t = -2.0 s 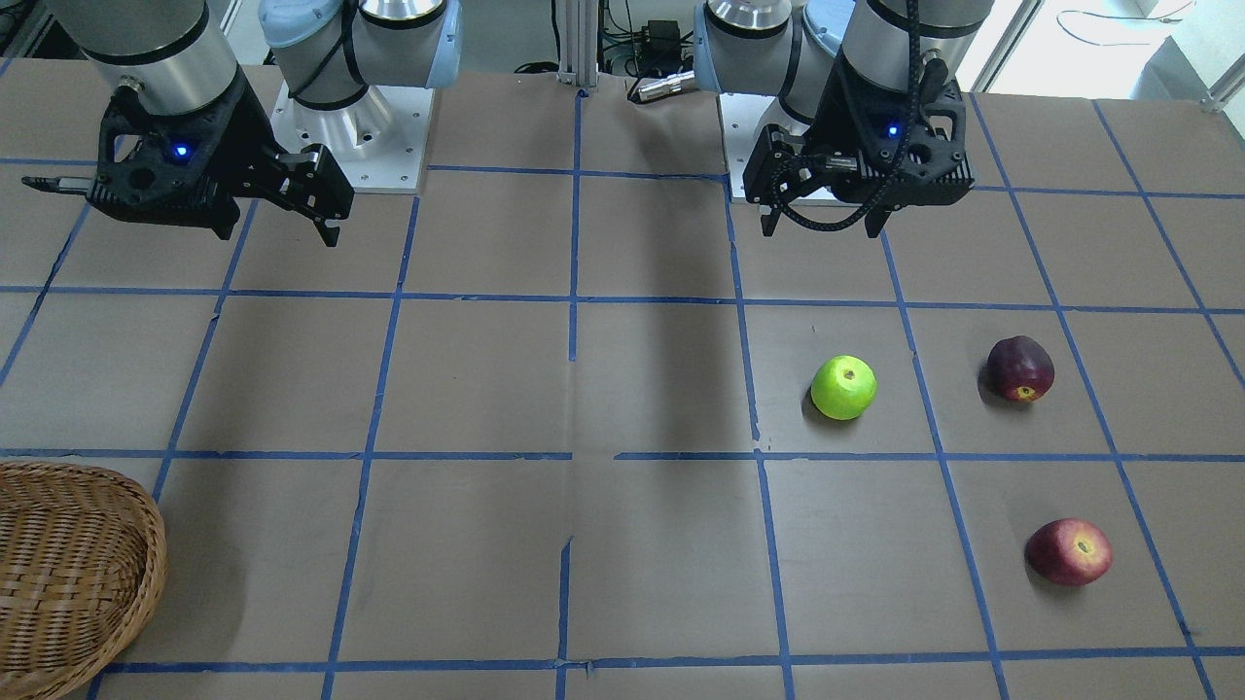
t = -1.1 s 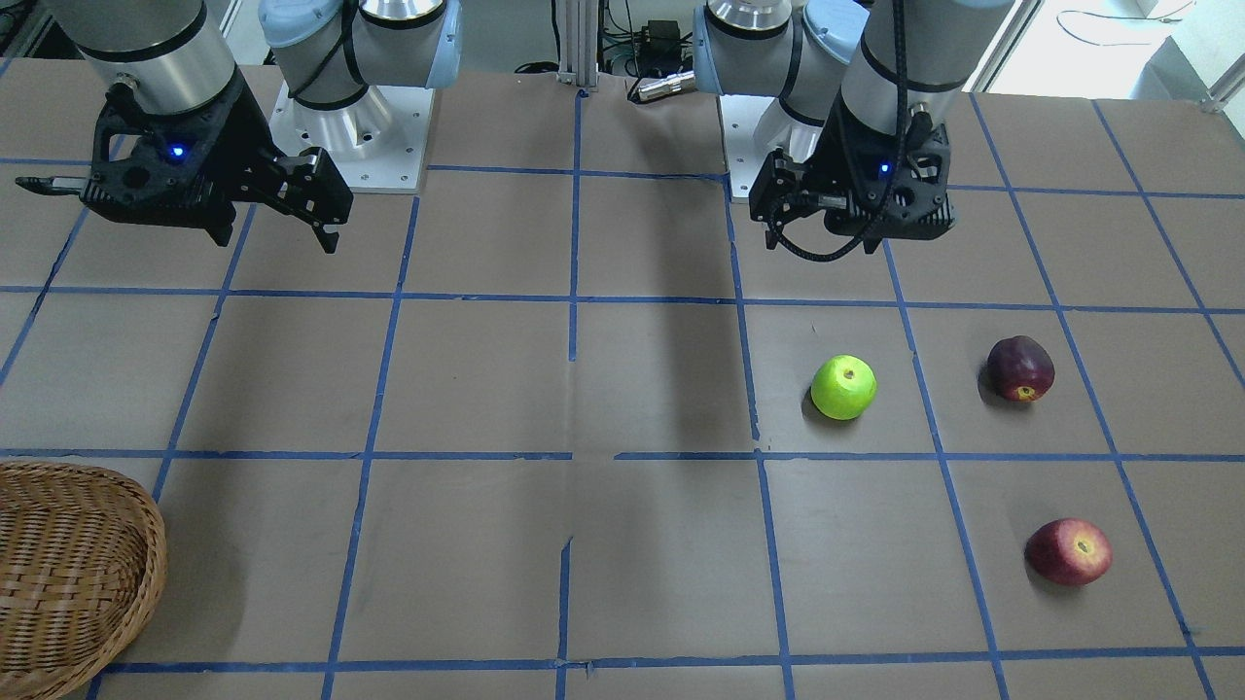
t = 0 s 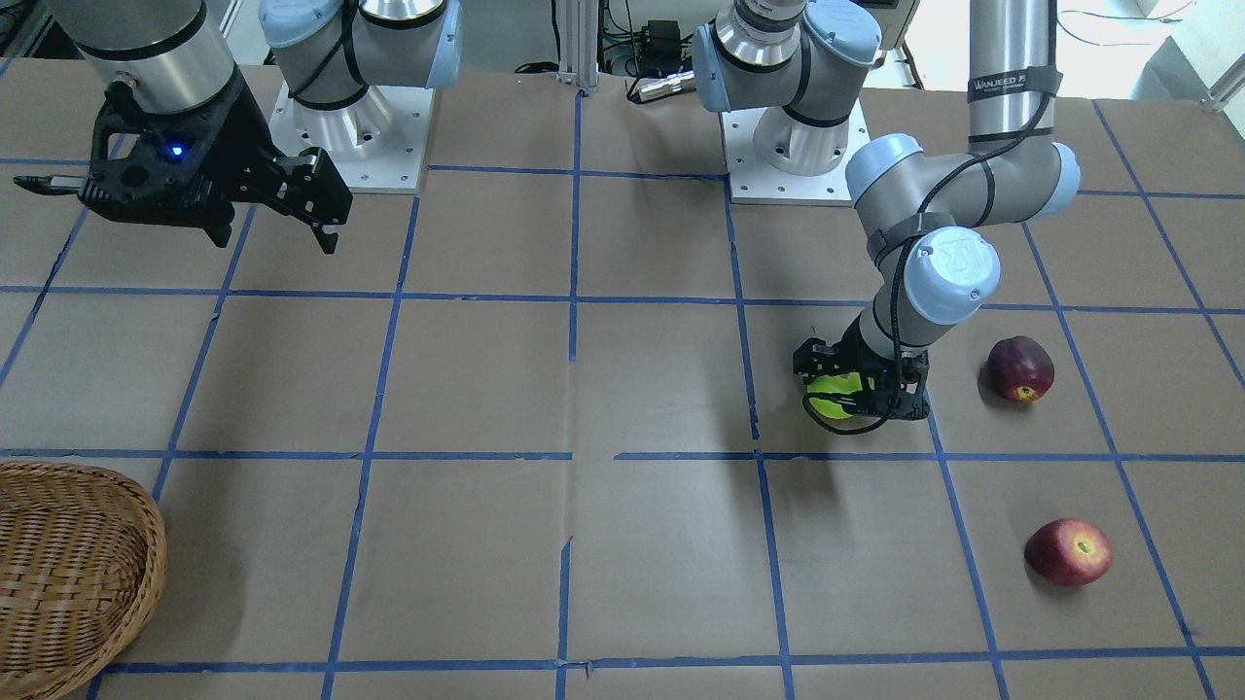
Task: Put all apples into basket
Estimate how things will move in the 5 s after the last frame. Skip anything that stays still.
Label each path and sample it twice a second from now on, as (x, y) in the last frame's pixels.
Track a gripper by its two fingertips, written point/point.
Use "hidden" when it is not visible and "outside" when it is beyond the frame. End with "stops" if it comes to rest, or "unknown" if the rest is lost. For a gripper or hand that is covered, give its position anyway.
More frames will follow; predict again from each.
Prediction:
green apple: (838, 391) (758, 404) (677, 418) (604, 431) (578, 445) (576, 442) (576, 441) (576, 441) (576, 443) (565, 447) (450, 472)
dark purple apple: (1019, 369) (1019, 369) (1019, 369) (1019, 369) (1019, 369) (1019, 369) (1019, 369) (1019, 369) (1019, 369) (1011, 372) (921, 396)
robot's left gripper: (871, 384)/(807, 378) (863, 389)/(807, 387) (785, 406)/(732, 420) (619, 411)/(568, 437) (604, 428)/(547, 460) (713, 414)/(647, 440) (946, 408)/(870, 405) (1076, 376)/(1007, 356) (1059, 362)/(1000, 341) (1029, 378)/(981, 361) (1010, 402)/(962, 396)
robot's right gripper: (330, 250)/(233, 244) (328, 253)/(232, 246) (330, 258)/(233, 252) (333, 283)/(238, 276) (305, 323)/(216, 312) (346, 350)/(264, 336) (520, 397)/(445, 382) (589, 413)/(520, 398) (602, 421)/(535, 407) (608, 435)/(543, 422) (593, 440)/(535, 428)

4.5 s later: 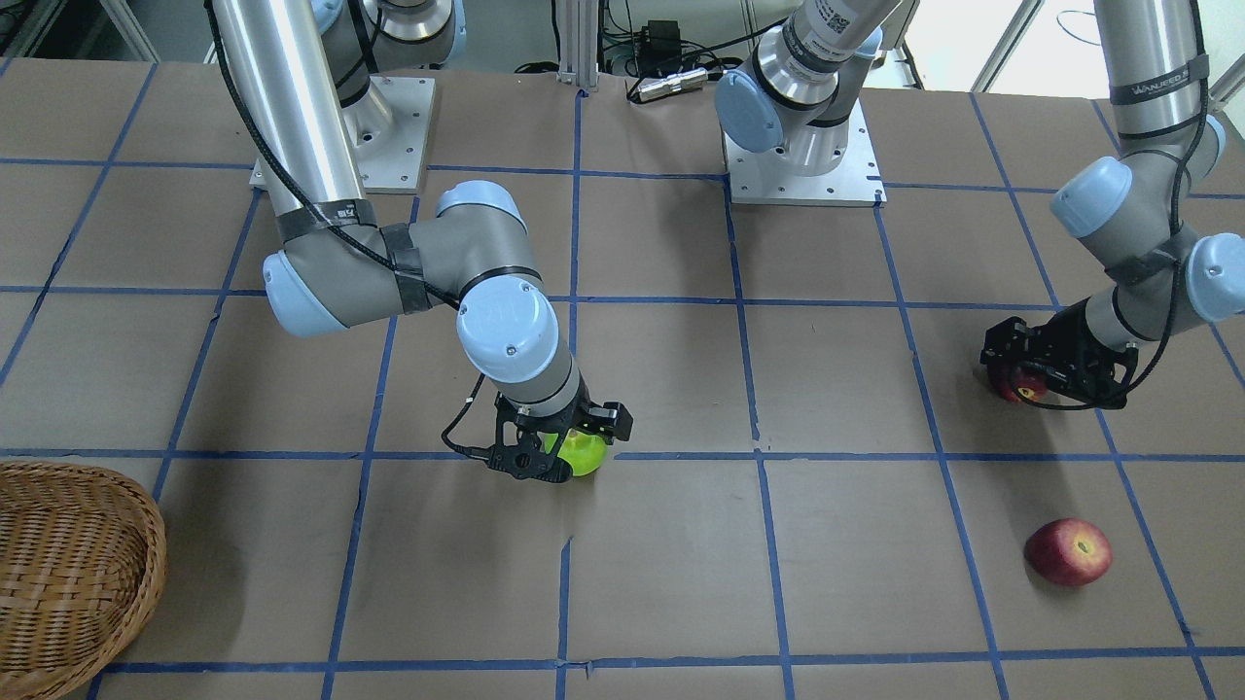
green apple: (576, 445) (461, 470) (346, 494) (185, 529) (4, 567) hidden hidden hidden hidden hidden hidden
dark purple apple: (1019, 369) (929, 394) (838, 418) (722, 427) (594, 430) (591, 428) (590, 426) (590, 427) (592, 428) (593, 429) (581, 435)
red apple: (1068, 552) (1068, 552) (1068, 552) (1068, 552) (1068, 552) (1068, 552) (1068, 552) (1063, 547) (1057, 540) (1050, 532) (966, 495)
robot's left gripper: (1032, 376)/(981, 359) (1016, 401)/(968, 394) (877, 408)/(826, 417) (664, 408)/(617, 430) (605, 409)/(550, 436) (672, 416)/(607, 443) (956, 465)/(876, 468) (1134, 542)/(1051, 525) (1107, 557)/(1033, 539) (1081, 547)/(1022, 536) (992, 453)/(936, 454)
robot's right gripper: (608, 434)/(543, 421) (597, 440)/(539, 428) (454, 474)/(389, 452) (144, 528)/(67, 513) (14, 556)/outside outside outside (160, 494)/(60, 500) (479, 418)/(395, 441) (591, 383)/(523, 412) (622, 383)/(561, 415)

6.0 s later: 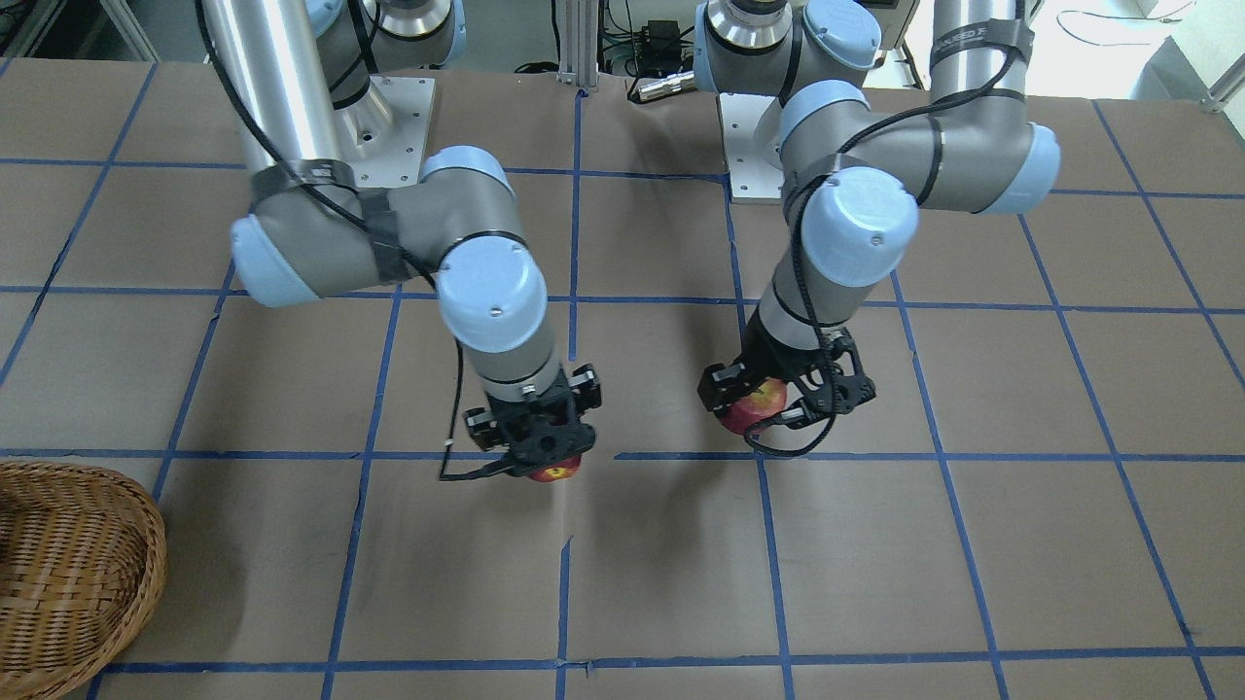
dark purple apple: (551, 447) (273, 484) (104, 517) (18, 547) (10, 546) (16, 539) (23, 531) stops
red apple: (753, 402) (647, 428) (593, 441) (578, 443) stops
robot's left gripper: (773, 389)/(722, 409) (645, 411)/(598, 437) (594, 424)/(543, 456) (602, 379)/(540, 413) (718, 281)/(640, 301) (857, 236)/(768, 237) (898, 234)/(807, 233) (915, 237)/(821, 238) stops
robot's right gripper: (577, 419)/(522, 441) (324, 457)/(254, 466) (112, 499)/(32, 505) (29, 550)/outside (39, 547)/outside (34, 530)/outside (154, 501)/(52, 513) (468, 438)/(384, 447) (581, 445)/(506, 445) (591, 440)/(521, 435) (601, 438)/(532, 434)

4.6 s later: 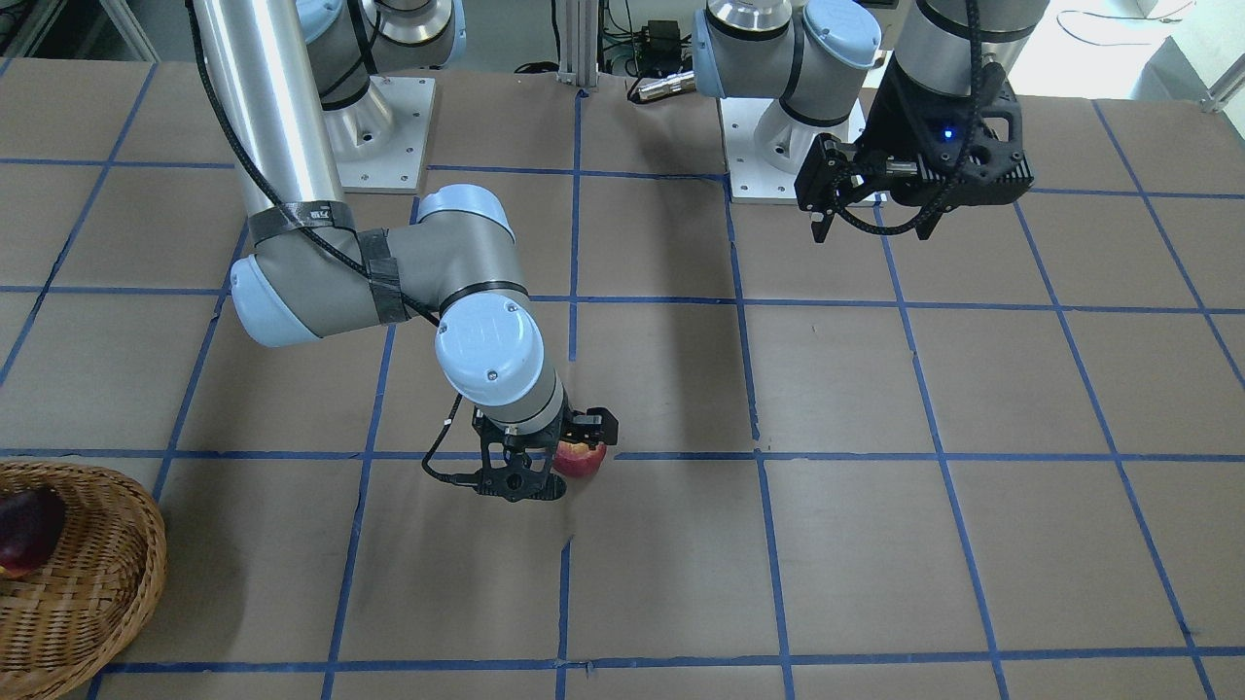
red apple: (576, 449) (577, 450) (578, 451) (536, 471) (494, 491) (307, 527) (56, 568) (51, 577) (55, 585) stops
robot's right gripper: (592, 439)/(522, 435) (603, 437)/(533, 434) (612, 435)/(544, 433) (612, 436)/(548, 433) (571, 464)/(512, 459) (335, 512)/(263, 499) (113, 547)/(38, 541) (102, 566)/(31, 561) (107, 566)/(20, 560) (99, 455)/(0, 450) (241, 322)/(138, 319)

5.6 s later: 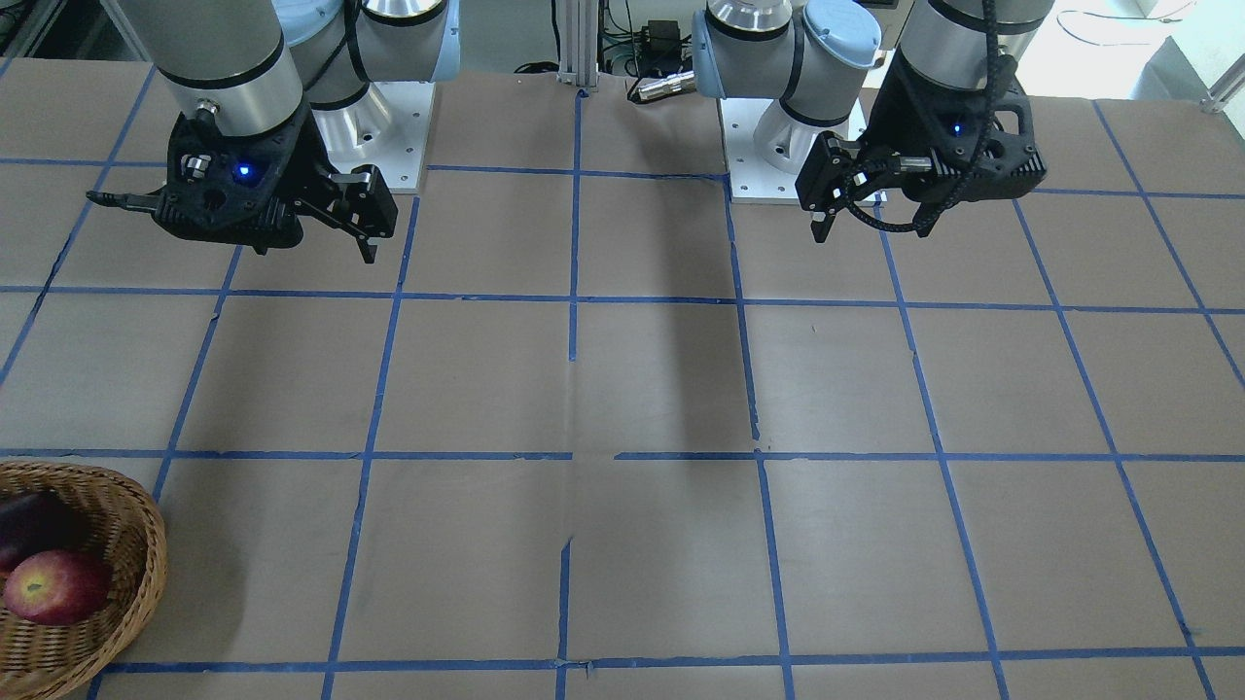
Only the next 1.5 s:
robot's right gripper: (368, 259)/(271, 251) (321, 257)/(224, 251) (310, 228)/(212, 218) (325, 224)/(230, 217)

